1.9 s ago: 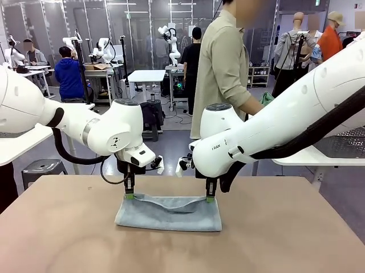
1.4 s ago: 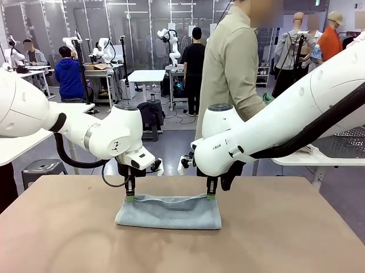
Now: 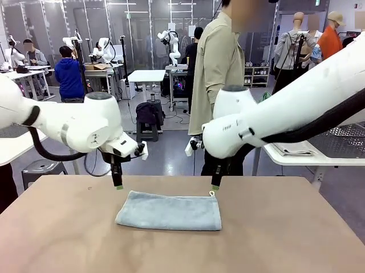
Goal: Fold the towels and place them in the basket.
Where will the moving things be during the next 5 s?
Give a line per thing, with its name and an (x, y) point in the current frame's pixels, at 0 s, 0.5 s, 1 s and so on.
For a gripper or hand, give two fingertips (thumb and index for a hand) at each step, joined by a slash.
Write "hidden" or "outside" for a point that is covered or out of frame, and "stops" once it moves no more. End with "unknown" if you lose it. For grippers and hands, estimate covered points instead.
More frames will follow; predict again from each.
green towel: (270, 104) hidden (270, 104) (270, 104) (270, 104) (270, 104) (270, 104) (270, 104) (270, 104) (266, 85) (256, 91)
hand on the left: outside (264, 123)/(259, 130) outside outside outside outside outside outside (249, 123)/(245, 129) (265, 99)/(261, 106) (265, 86)/(265, 92)
hand on the right: outside outside outside outside outside outside outside outside (261, 92)/(265, 91) (263, 66)/(267, 63) (260, 67)/(264, 65)
robot's left gripper: (119, 187)/(119, 171) (98, 180)/(105, 164) (90, 185)/(98, 170) (88, 188)/(96, 174) (91, 189)/(99, 175) stops
robot's right gripper: (220, 175)/(215, 188) (233, 169)/(220, 177) (238, 192)/(219, 191) (236, 200)/(217, 196) (235, 201)/(216, 197) (233, 206)/(211, 201) (230, 215)/(208, 210) (228, 214)/(205, 211) (225, 213)/(206, 210) (221, 213)/(206, 210) (220, 214)/(208, 212)

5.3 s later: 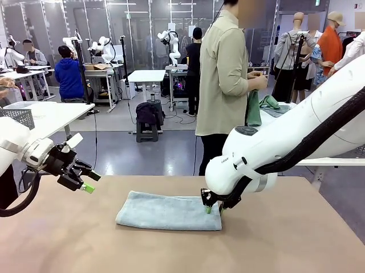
light blue towel: (170, 212) (170, 212) (176, 212) (183, 212) (180, 210) (171, 211) (165, 211) (161, 212) (158, 212) stops
green towel: (253, 105) (257, 105) (264, 103) (271, 100) (281, 102) hidden hidden hidden hidden hidden hidden
hand on the left: (264, 78)/(267, 83) (273, 76)/(275, 81) (281, 74)/(284, 79) (289, 73)/(293, 78) (295, 78)/(298, 84) outside outside outside outside outside outside
hand on the right: (257, 76)/(262, 74) (258, 77)/(264, 77) (264, 75)/(269, 75) (270, 72)/(274, 70) (273, 74)/(277, 72) outside outside outside outside outside outside
robot's right gripper: (218, 213)/(209, 212) (214, 213)/(214, 213) (215, 213)/(214, 213) (226, 209)/(225, 209) (222, 195)/(221, 195) (192, 184)/(191, 184) (163, 193)/(162, 193) (151, 195)/(150, 195) (146, 199)/(142, 198) (150, 197)/(137, 195) (175, 188)/(158, 187)

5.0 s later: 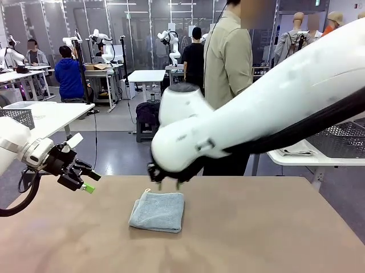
robot's right gripper: (175, 188)/(158, 187) (220, 175)/(202, 175) (219, 175)/(201, 175) (220, 175)/(201, 174) (220, 175)/(201, 174) (207, 193)/(189, 190) (193, 213)/(176, 207) (187, 213)/(172, 206) (186, 211)/(172, 205) (182, 213)/(174, 209) (179, 212)/(177, 211)

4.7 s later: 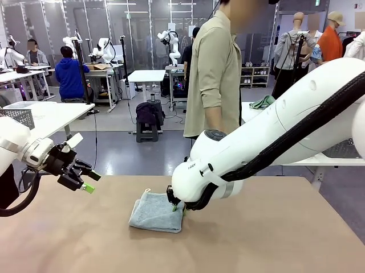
light blue towel: (158, 212) (158, 212) (159, 212) (167, 210) (194, 199) (223, 190) (247, 187) (264, 186) (272, 186) stops
green towel: (268, 104) (268, 104) (268, 104) (268, 104) (268, 104) (267, 104) (266, 105) (263, 104) (254, 106) (232, 112) (203, 117)
hand on the left: outside outside outside outside outside outside (234, 134)/(225, 138) (238, 125)/(231, 131) (244, 110)/(240, 118) (234, 100)/(232, 108) (204, 101)/(201, 108)
hand on the right: outside outside outside outside outside (256, 98)/(260, 97) (263, 99)/(267, 99) (265, 95)/(270, 95) (258, 93)/(262, 94) (234, 100)/(238, 104) (206, 106)/(209, 111)
robot's right gripper: (180, 212)/(176, 211) (179, 212)/(178, 211) (179, 211)/(178, 211) (182, 207)/(181, 206) (211, 190)/(210, 189) (241, 181)/(240, 181) (264, 181)/(263, 180) (284, 179)/(282, 179) (292, 179)/(282, 179) (314, 153)/(301, 153) (360, 126)/(344, 126)

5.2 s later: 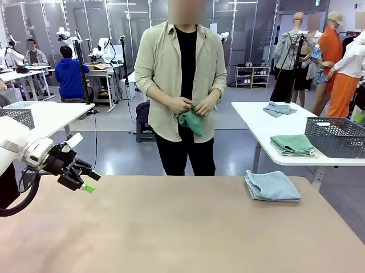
green towel: (192, 119) (189, 129) (189, 143) (184, 149) (181, 135) (175, 216) (176, 240) stops
hand on the left: (192, 102)/(190, 109) (179, 116)/(180, 122) (165, 129)/(164, 135) (154, 135)/(153, 141) (127, 93)/(125, 100) (131, 164)/(125, 175) (151, 189)/(148, 201) (173, 176)/(171, 186) (196, 162)/(195, 171) (218, 144)/(217, 153) (240, 121)/(237, 127)
hand on the right: (195, 109)/(198, 114) (193, 117)/(196, 122) (207, 133)/(209, 138) (211, 139)/(215, 143) (223, 93)/(231, 99) (221, 175)/(228, 181) (214, 194)/(218, 198) (210, 172)/(214, 177) (207, 150)/(209, 156) (208, 139)/(209, 144) outside
robot's left gripper: (93, 190)/(99, 178) (93, 190)/(99, 178) (93, 190)/(99, 178) (93, 190)/(99, 178) (93, 190)/(99, 178) (93, 190)/(99, 178) (93, 190)/(99, 178) (93, 190)/(99, 178) (98, 178)/(105, 163) (105, 180)/(117, 162) (118, 195)/(131, 173)
robot's right gripper: outside/(353, 121) outside/(354, 125) outside/(355, 124) outside/(355, 124) outside/(355, 124) outside/(355, 124) outside/(355, 124) outside/(355, 124) (349, 108)/(335, 111) (289, 121)/(285, 132) (257, 178)/(261, 195)

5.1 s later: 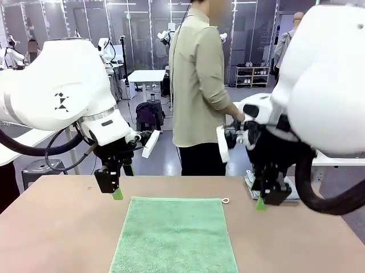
gray-blue towel: hidden hidden hidden hidden hidden hidden (247, 103) (255, 102) (264, 101) (282, 96) (282, 112)
hand on the left: (244, 116)/(241, 122) outside outside outside outside outside (259, 78)/(261, 84) (270, 78)/(272, 83) (281, 78)/(283, 83) (296, 69)/(299, 74) (284, 83)/(285, 89)
hand on the right: outside outside (194, 118)/(192, 122) (191, 118)/(187, 122) outside outside outside outside (268, 72)/(273, 70) (273, 66)/(276, 64) (267, 91)/(272, 91)
robot's left gripper: (119, 196)/(131, 174) (122, 206)/(130, 183) (121, 211)/(129, 188) (121, 211)/(129, 188) (109, 232)/(119, 206) (103, 259)/(114, 228) (104, 272)/(114, 241) outside/(118, 248) outside/(120, 252) outside/(121, 258) outside/(121, 258)
robot's right gripper: (256, 188)/(260, 205) (250, 211)/(255, 228) (246, 211)/(251, 228) (246, 211)/(251, 229) (248, 220)/(254, 239) (239, 226)/(245, 259) (228, 235)/(231, 267) (229, 248)/outside (231, 257)/outside stops

